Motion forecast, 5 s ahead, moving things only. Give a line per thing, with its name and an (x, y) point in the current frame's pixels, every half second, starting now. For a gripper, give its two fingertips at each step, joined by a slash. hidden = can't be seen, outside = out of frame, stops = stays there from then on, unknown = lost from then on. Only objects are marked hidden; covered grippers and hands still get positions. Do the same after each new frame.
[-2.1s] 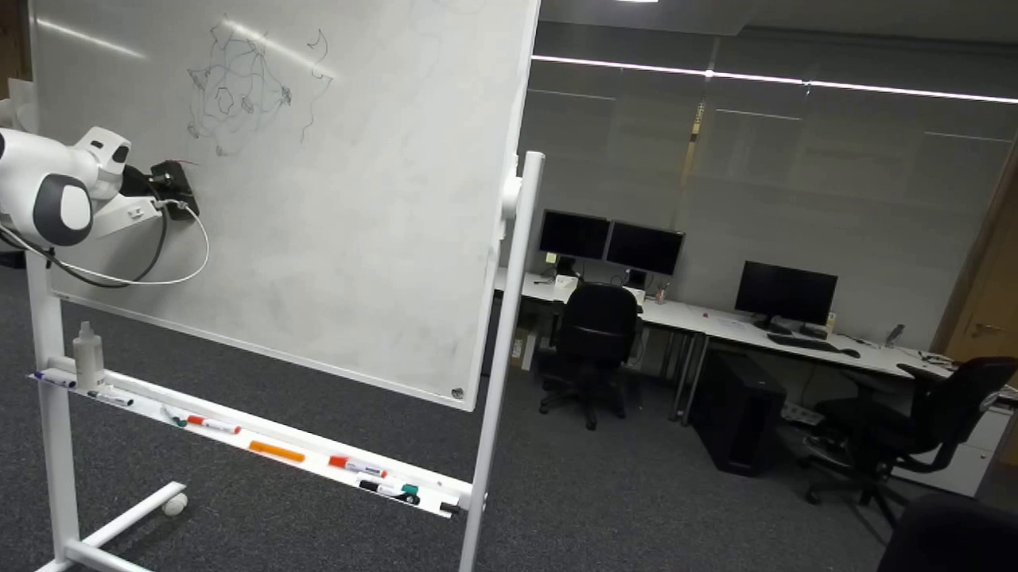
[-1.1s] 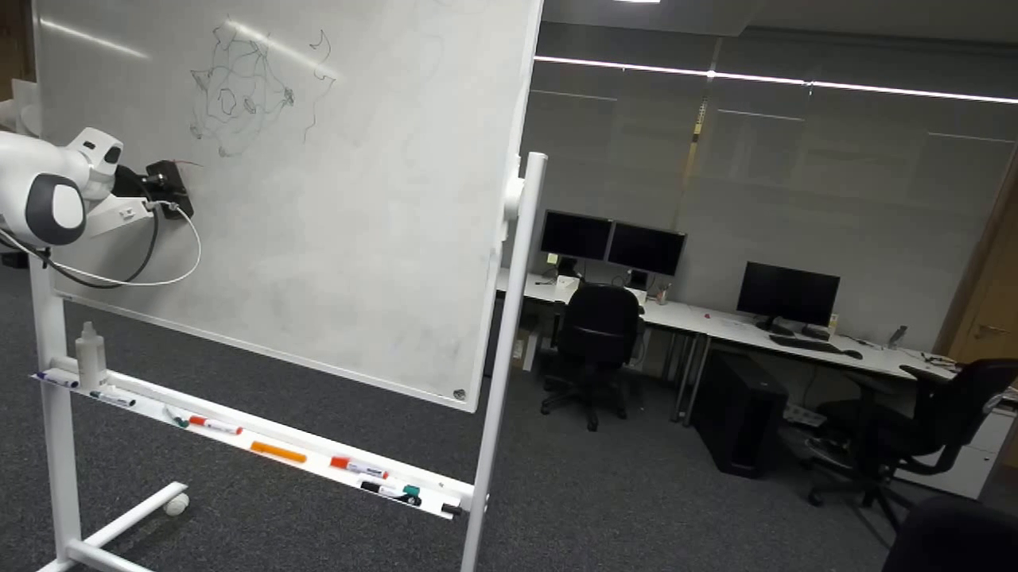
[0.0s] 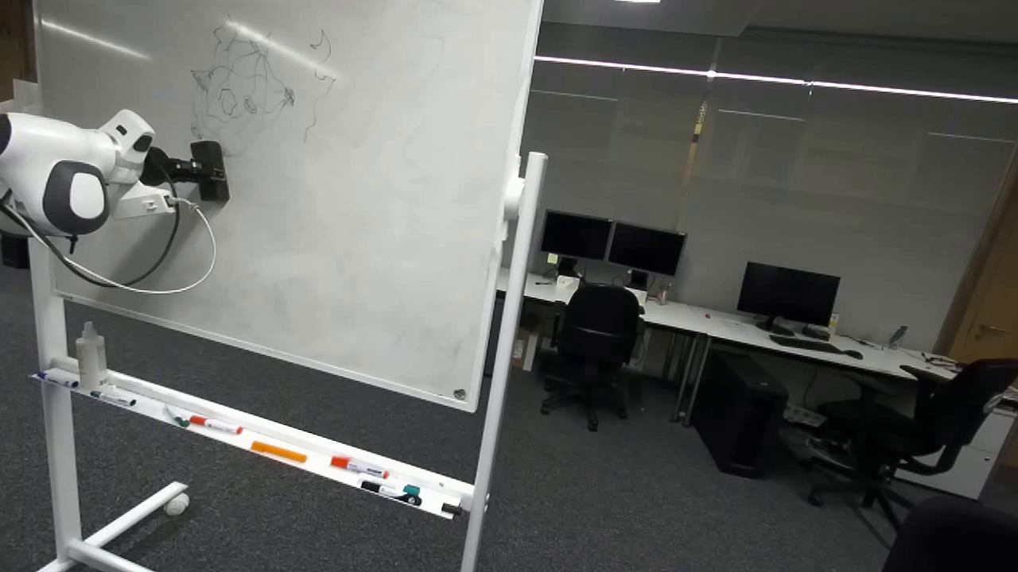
black whiteboard eraser: (208, 172) (181, 184) (153, 197) (142, 204) (148, 202) (168, 190) (182, 179) (177, 180) (171, 182) stops
black robot gripper: (205, 175)/(200, 165) (177, 187)/(172, 177) (149, 199)/(143, 189) (138, 205)/(132, 196) (145, 203)/(138, 194) (164, 192)/(159, 182) (179, 182)/(174, 172) (173, 184)/(169, 174) (168, 185)/(163, 176) stops

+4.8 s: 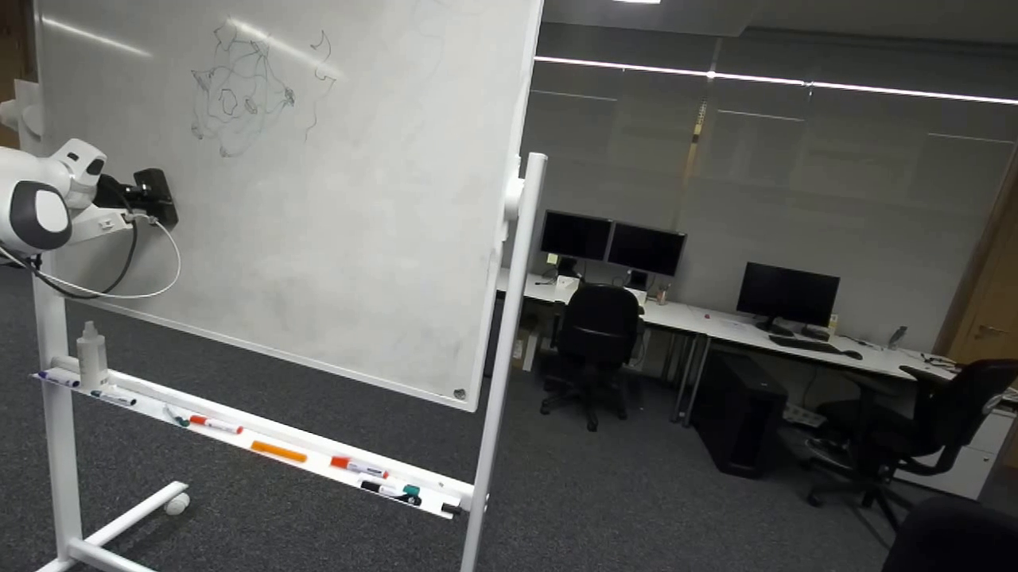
black whiteboard eraser: (156, 197) (182, 173) (209, 148) (235, 125) (245, 125) (198, 133) (167, 149) (180, 148) (204, 143) (207, 143) (195, 148)
black robot gripper: (153, 200)/(146, 191) (179, 176)/(173, 167) (205, 153)/(199, 143) (230, 130)/(225, 121) (239, 130)/(234, 121) (193, 138)/(188, 128) (163, 154)/(159, 145) (176, 153)/(171, 143) (201, 148)/(196, 138) (202, 148)/(198, 138) (191, 153)/(186, 143)

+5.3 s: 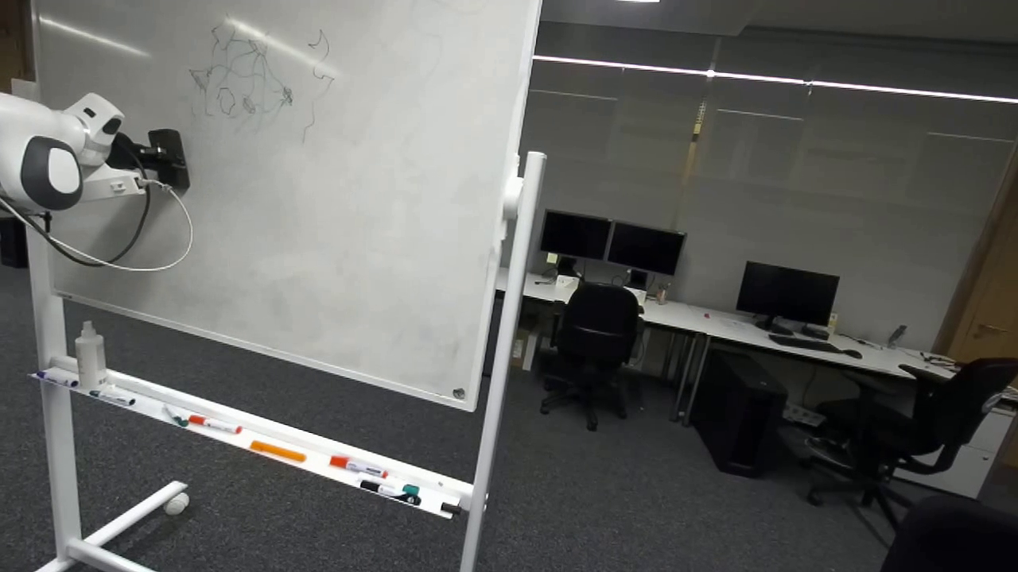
black whiteboard eraser: (169, 159) (165, 156) (189, 116) (222, 89) (228, 86) (196, 101) (190, 106) (218, 98) (227, 96) (204, 101) (165, 109)
black robot gripper: (165, 162)/(161, 153) (162, 159)/(157, 150) (186, 119)/(181, 110) (218, 94)/(214, 83) (223, 91)/(218, 80) (192, 104)/(186, 93) (187, 107)/(180, 98) (215, 100)/(208, 90) (223, 99)/(217, 88) (200, 103)/(194, 93) (162, 110)/(156, 101)

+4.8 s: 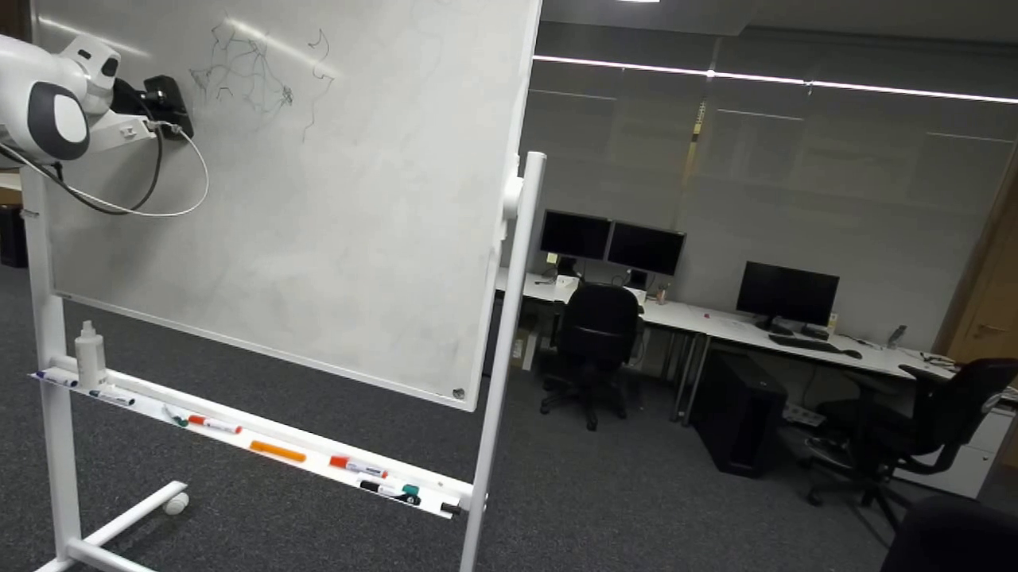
black whiteboard eraser: (169, 108) (164, 107) (210, 73) (234, 65) (208, 70) (161, 90) (189, 84) (217, 77) (237, 74) (198, 95) (159, 116)
black robot gripper: (165, 110)/(159, 100) (161, 109)/(154, 99) (207, 75)/(200, 65) (229, 67)/(223, 57) (203, 71)/(197, 62) (158, 90)/(151, 81) (185, 84)/(179, 74) (213, 77)/(207, 68) (232, 74)/(226, 65) (193, 95)/(188, 86) (154, 116)/(150, 106)

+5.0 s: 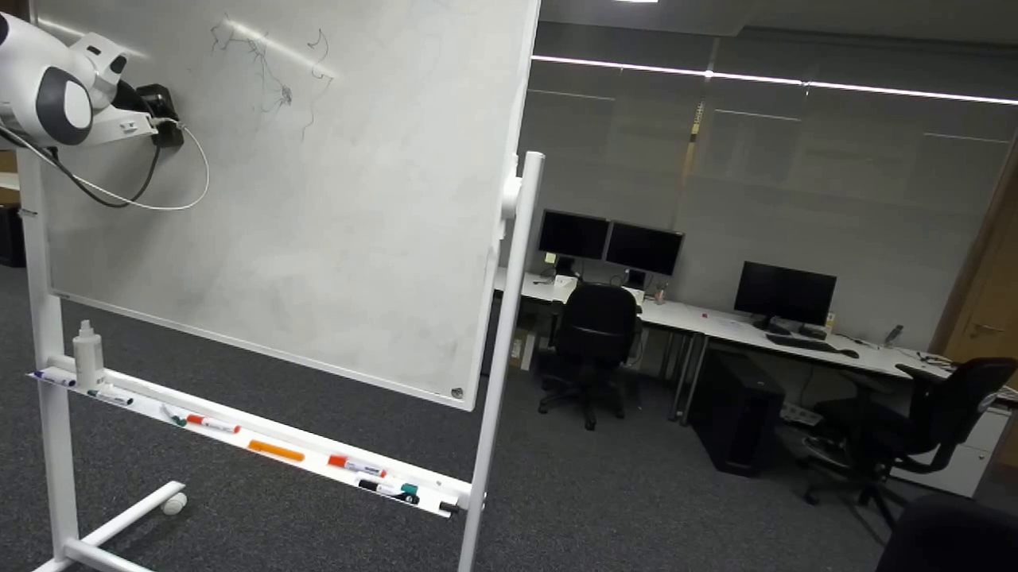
black whiteboard eraser: (159, 116) (179, 94) (231, 69) (228, 49) (161, 46) (177, 45) (202, 43) (215, 40) (227, 37) (222, 32) (217, 28)
black robot gripper: (154, 116)/(150, 106) (174, 94)/(169, 84) (226, 69)/(220, 59) (223, 49)/(217, 40) (156, 46)/(150, 37) (173, 45)/(166, 36) (197, 43)/(191, 33) (209, 40)/(204, 29) (221, 37)/(216, 25) (216, 32)/(211, 21) (211, 28)/(206, 17)

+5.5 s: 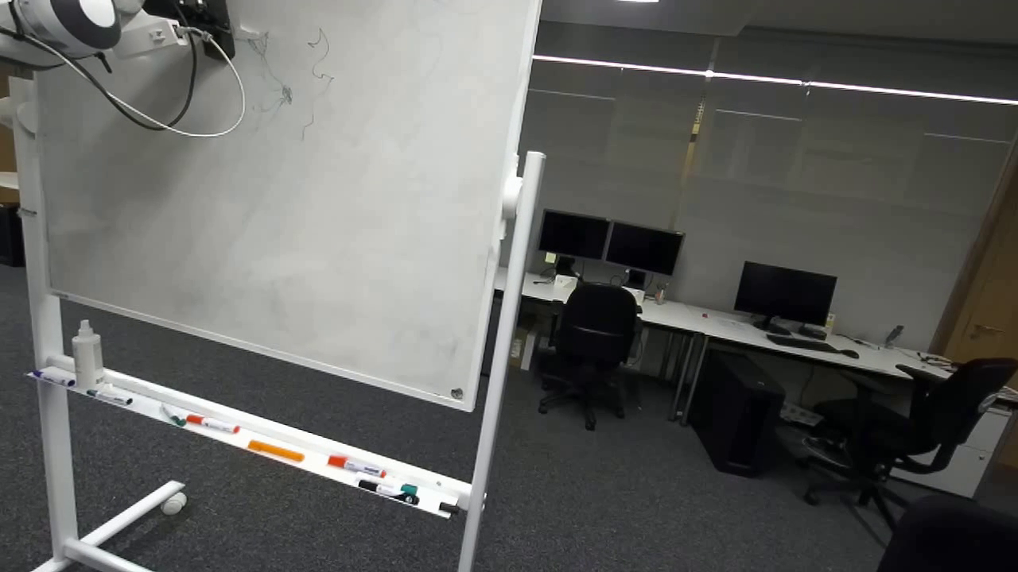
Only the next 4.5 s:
black whiteboard eraser: (212, 24) (237, 19) (228, 20) (205, 26) (196, 30) (227, 33) (264, 44) (268, 53) (247, 64) (231, 75)
black robot gripper: (207, 24)/(200, 13) (231, 19)/(226, 9) (223, 20)/(217, 9) (200, 26)/(194, 15) (192, 30)/(185, 18) (222, 34)/(217, 23) (257, 47)/(254, 36) (260, 55)/(258, 44) (239, 66)/(237, 56) (225, 77)/(222, 68)

